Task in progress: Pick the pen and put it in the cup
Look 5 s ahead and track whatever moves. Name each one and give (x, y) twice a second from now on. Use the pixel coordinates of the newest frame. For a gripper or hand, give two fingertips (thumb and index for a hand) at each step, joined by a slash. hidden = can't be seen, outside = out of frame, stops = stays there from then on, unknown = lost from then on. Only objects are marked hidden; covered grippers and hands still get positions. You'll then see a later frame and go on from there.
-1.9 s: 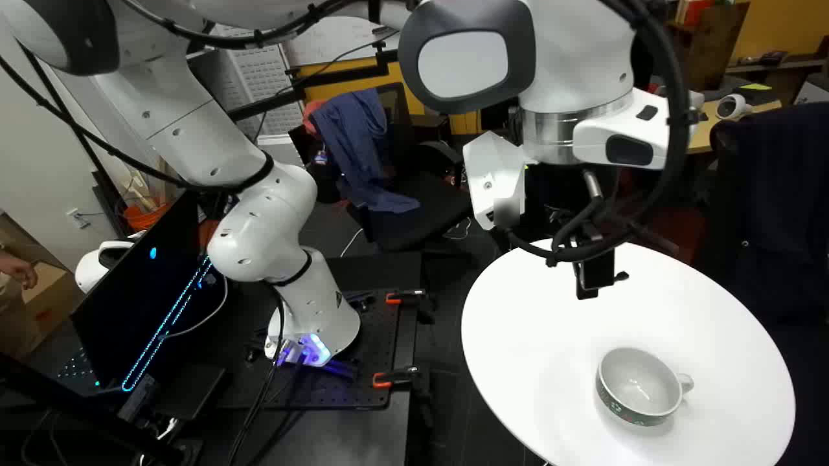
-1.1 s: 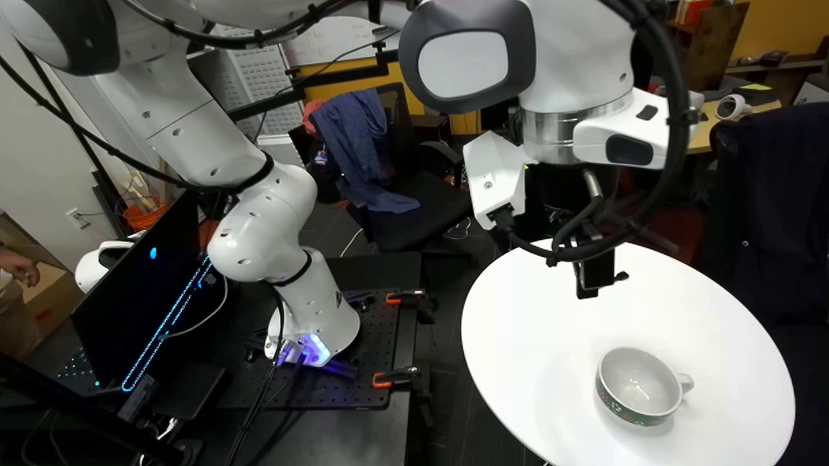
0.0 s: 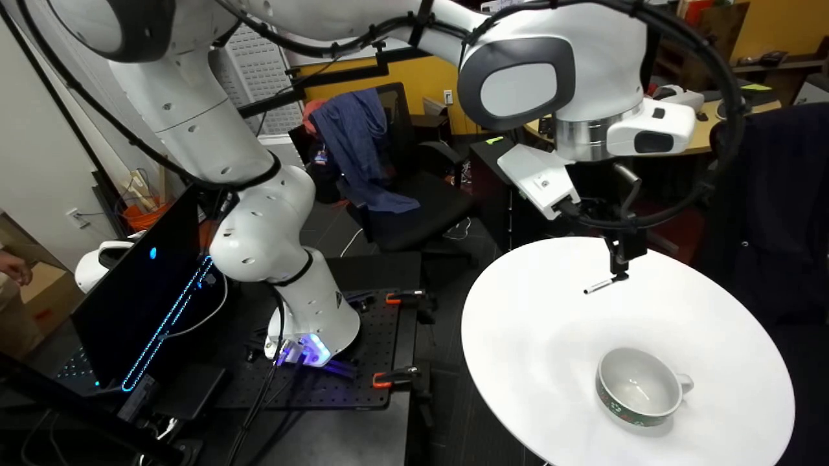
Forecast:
gripper: (620, 269)/(583, 235) (614, 256)/(574, 229) (601, 242)/(562, 221) (602, 249)/(564, 230) (599, 263)/(561, 246) (600, 269)/(562, 252) (605, 269)/(569, 250) (600, 277)/(566, 257) (611, 282)/(576, 263) (626, 282)/(592, 263) (633, 283)/(600, 264)

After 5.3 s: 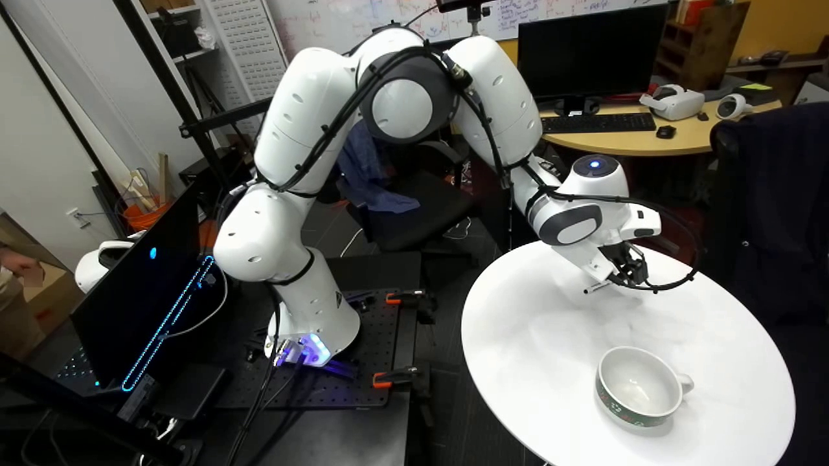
black and white marker pen: (606, 282) (606, 282) (606, 282) (609, 283) (617, 279) (633, 274) (649, 274) (668, 284) (683, 309) (690, 343) (647, 341)
human hand: (30, 277)/(39, 282) (30, 278)/(39, 283) (30, 278)/(39, 283) (30, 278)/(39, 283) (29, 279)/(38, 284) (28, 280)/(37, 285) (22, 284)/(30, 289) (7, 295)/(12, 301) outside outside outside
gripper: (633, 284)/(603, 266) (624, 289)/(598, 272) (615, 289)/(600, 279) (612, 285)/(608, 282) (619, 281)/(615, 279) (639, 275)/(634, 272) (655, 275)/(650, 272) (676, 279)/(671, 276) (705, 310)/(698, 307) (701, 346)/(693, 342) (654, 343)/(647, 339)

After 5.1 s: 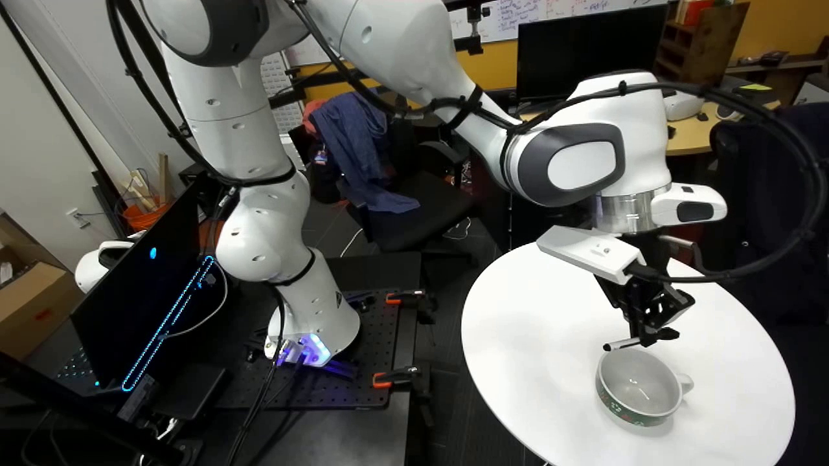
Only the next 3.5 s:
black and white marker pen: (641, 340) (626, 348) (623, 362) (627, 372) (626, 371) (626, 369) (630, 373) (633, 377)
gripper: (650, 342)/(643, 338) (631, 351)/(624, 347) (631, 366)/(623, 362) (632, 377)/(624, 372) (633, 378)/(622, 371) (657, 383)/(611, 358) (676, 383)/(614, 350) (699, 358)/(636, 326)

